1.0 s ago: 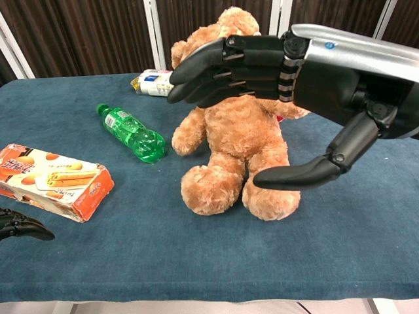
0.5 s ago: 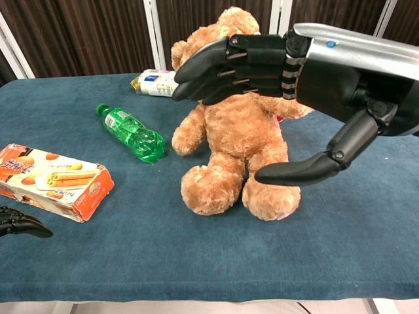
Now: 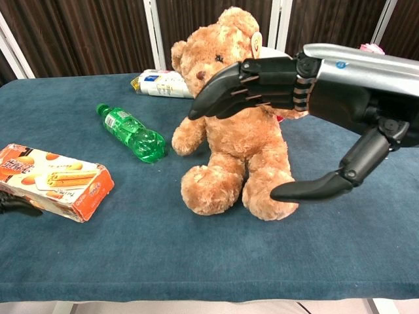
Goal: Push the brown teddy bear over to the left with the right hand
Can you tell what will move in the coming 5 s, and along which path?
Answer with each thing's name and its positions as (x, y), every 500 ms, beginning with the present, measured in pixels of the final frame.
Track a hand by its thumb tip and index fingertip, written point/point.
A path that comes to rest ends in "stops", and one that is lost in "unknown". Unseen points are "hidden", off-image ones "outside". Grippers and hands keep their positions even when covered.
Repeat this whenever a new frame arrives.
brown teddy bear: (238, 123) (238, 123) (238, 123) (238, 123) (238, 123) (238, 123) (238, 123) (239, 122) (244, 122) (251, 125) (252, 124)
right robot hand: (271, 194)/(189, 117) (326, 162)/(279, 101) (358, 116)/(342, 78) (356, 99)/(349, 62) (329, 109)/(319, 69) (305, 117)/(296, 80) (296, 117)/(292, 84) (298, 110)/(300, 84) (304, 104)/(310, 84) (306, 116)/(313, 96) (308, 112)/(316, 92)

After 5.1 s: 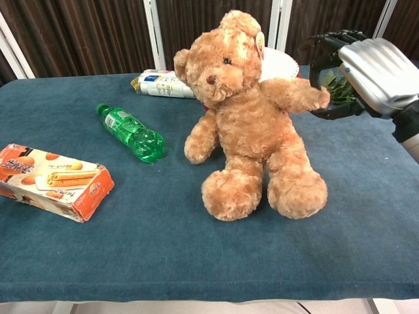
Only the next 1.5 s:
brown teddy bear: (252, 124) (254, 125) (252, 127) (244, 129)
right robot hand: (308, 111)/(316, 91) (310, 108)/(318, 88) (316, 116)/(318, 70) (321, 130)/(311, 43)

